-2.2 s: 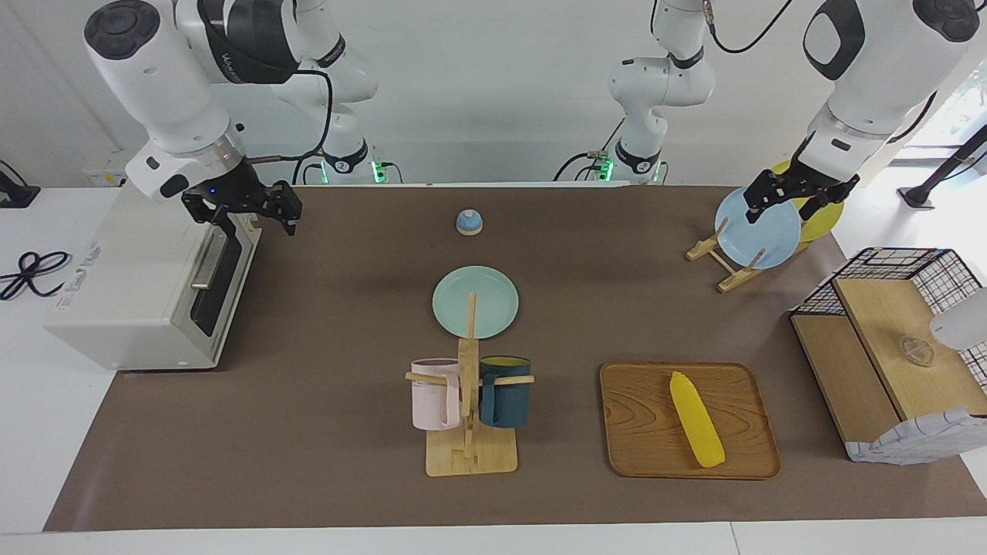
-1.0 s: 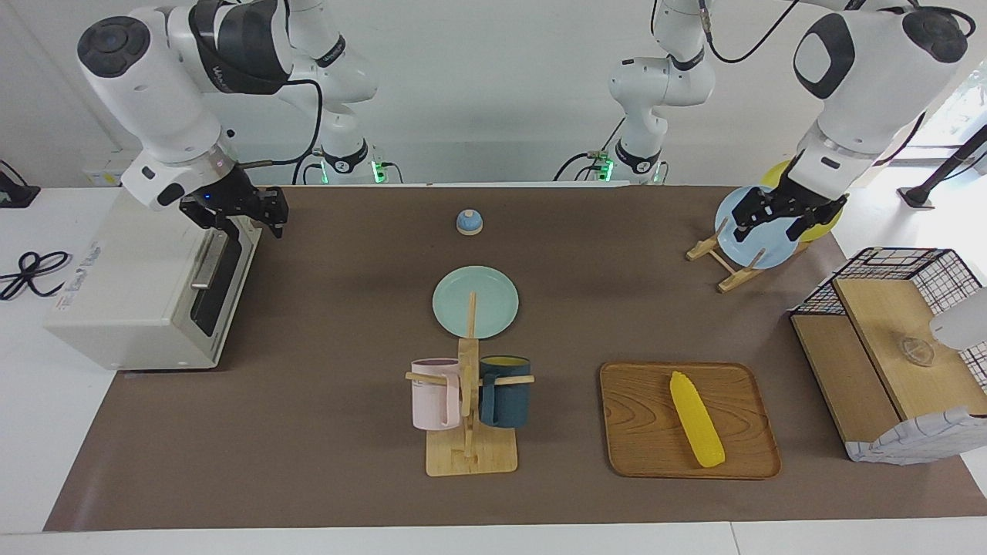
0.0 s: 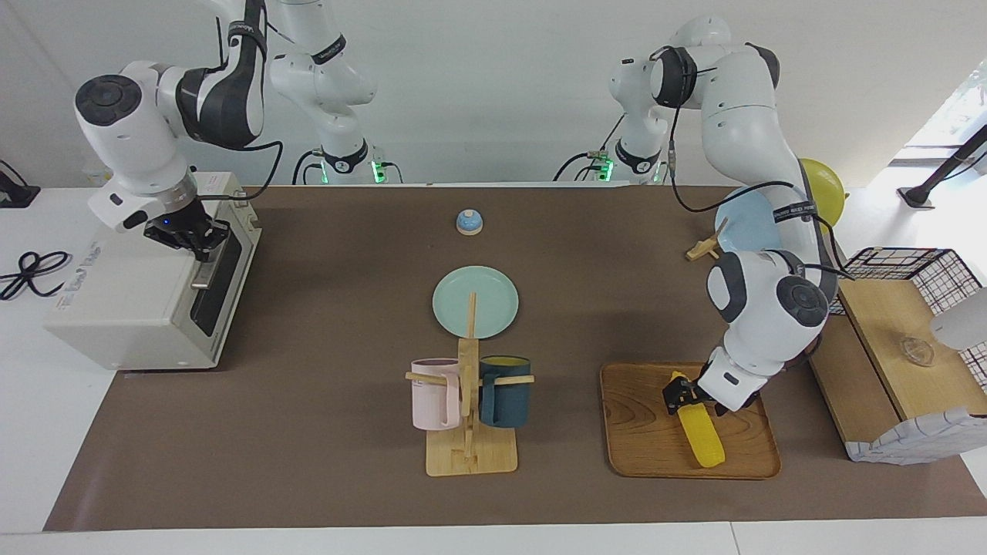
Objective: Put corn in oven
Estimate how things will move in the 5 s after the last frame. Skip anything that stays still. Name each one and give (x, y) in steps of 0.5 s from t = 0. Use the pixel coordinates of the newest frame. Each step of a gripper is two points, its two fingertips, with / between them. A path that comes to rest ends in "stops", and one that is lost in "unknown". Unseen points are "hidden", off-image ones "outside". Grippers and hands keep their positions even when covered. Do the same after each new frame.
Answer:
yellow corn cob: (697, 418) (691, 421) (684, 402) (572, 317) (498, 298) (484, 297) stops
oven door with glass window: (225, 284) (225, 284) (237, 286) (256, 296) (265, 302) stops
robot's left gripper: (676, 410)/(720, 411) (679, 416)/(701, 416) (673, 401)/(695, 401) (561, 306)/(583, 305) (466, 288)/(486, 287) (466, 297)/(486, 296) (552, 301)/(593, 292) (707, 267)/(753, 263) (748, 231)/(796, 228) stops
robot's right gripper: (203, 256)/(203, 256) (210, 259)/(210, 259) (250, 269)/(250, 269) (294, 294)/(295, 294) (309, 307)/(310, 307) (322, 309)/(322, 309) (324, 289)/(335, 289) (416, 279)/(446, 279) (497, 277)/(524, 276) (513, 287)/(537, 286) (516, 290)/(530, 289)

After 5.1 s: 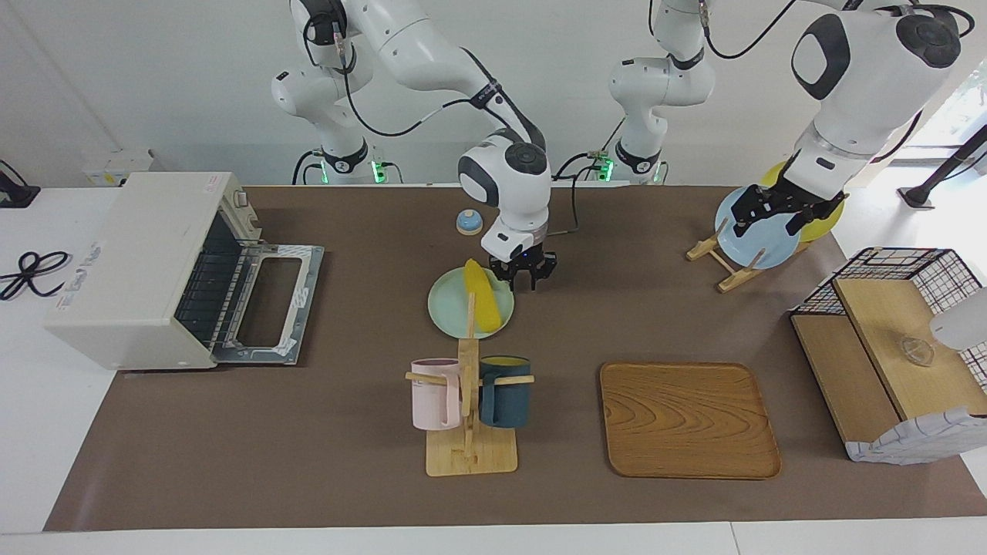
yellow corn cob: (481, 296) (481, 296) (480, 296) (480, 296) (477, 295) (468, 294) (391, 287) (336, 282) (276, 285) (245, 283) (223, 280)
pale green plate: (470, 302) (470, 303) (469, 303) (469, 304) (466, 303) (457, 301) (395, 292) (343, 284) (280, 286) (250, 284) (229, 281)
robot's right gripper: (513, 290)/(532, 289) (508, 293)/(528, 292) (505, 297)/(524, 296) (504, 301)/(520, 300) (509, 300)/(512, 300) (500, 299)/(501, 299) (437, 291)/(438, 291) (389, 277)/(390, 277) (325, 285)/(327, 285) (282, 281)/(284, 281) (275, 279)/(276, 279)

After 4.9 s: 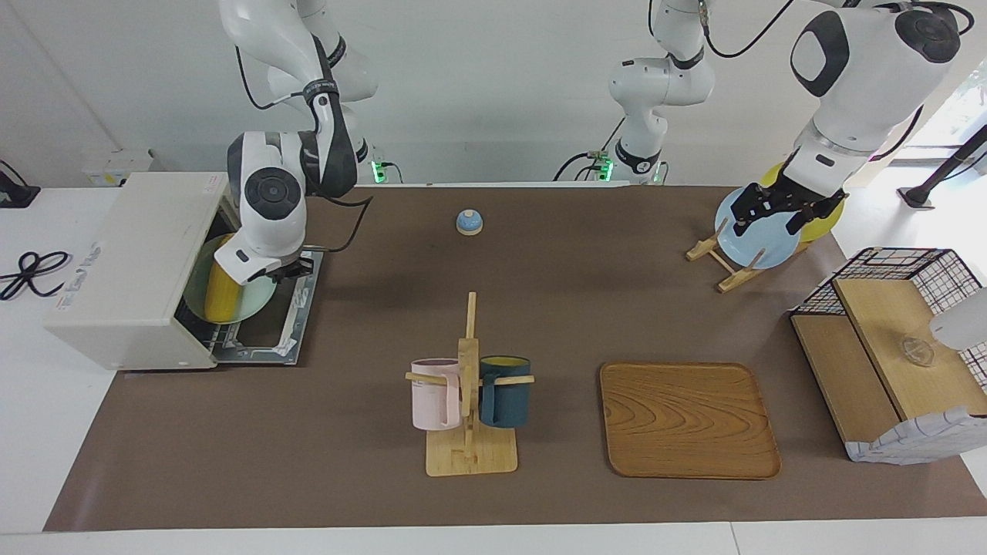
yellow corn cob: (225, 281) (215, 279) (219, 281) (219, 281) (219, 281) (219, 281) (219, 281) (219, 281) (215, 279) (211, 278) (203, 276)
pale green plate: (231, 281) (221, 282) (222, 282) (221, 282) (220, 282) (220, 282) (220, 282) (220, 282) (218, 281) (214, 280) (203, 277)
oven door with glass window: (270, 304) (270, 304) (270, 304) (270, 304) (270, 304) (270, 304) (270, 304) (270, 304) (267, 302) (265, 300) (252, 292)
robot's right gripper: (276, 279)/(277, 279) (262, 278)/(264, 278) (251, 277)/(276, 279) (289, 292)/(315, 293) (316, 303)/(341, 304) (309, 303)/(334, 304) (311, 303)/(317, 304) (317, 306)/(317, 306) (318, 308)/(318, 308) (312, 304)/(312, 304) (282, 285)/(283, 285)

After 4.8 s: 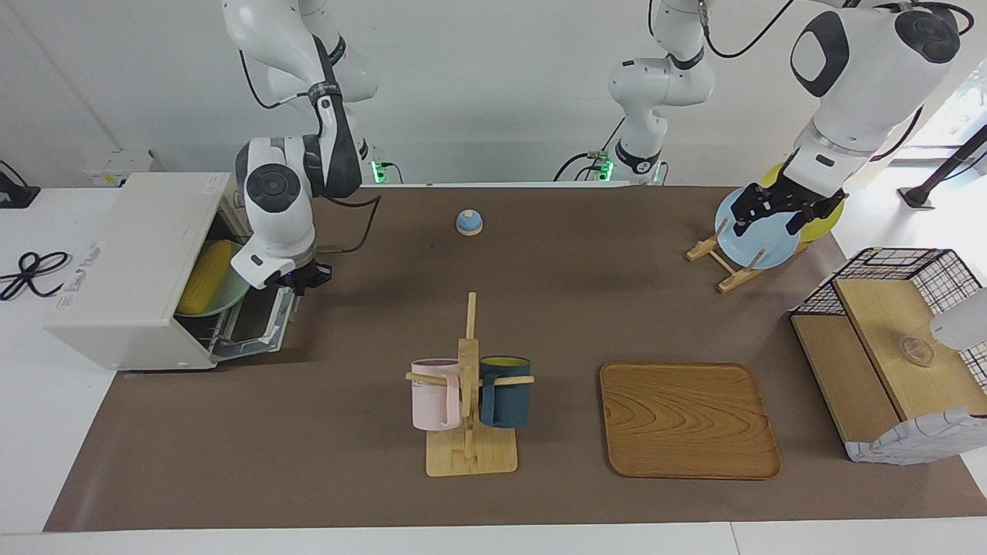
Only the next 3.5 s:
oven door with glass window: (261, 296) (235, 285) (225, 284) stops
robot's right gripper: (297, 291)/(297, 291) (240, 267)/(240, 267) (208, 256)/(208, 256) (213, 245)/(231, 243) (223, 236)/(279, 228) (236, 232)/(291, 223) (244, 227)/(299, 219) (242, 224)/(297, 219)

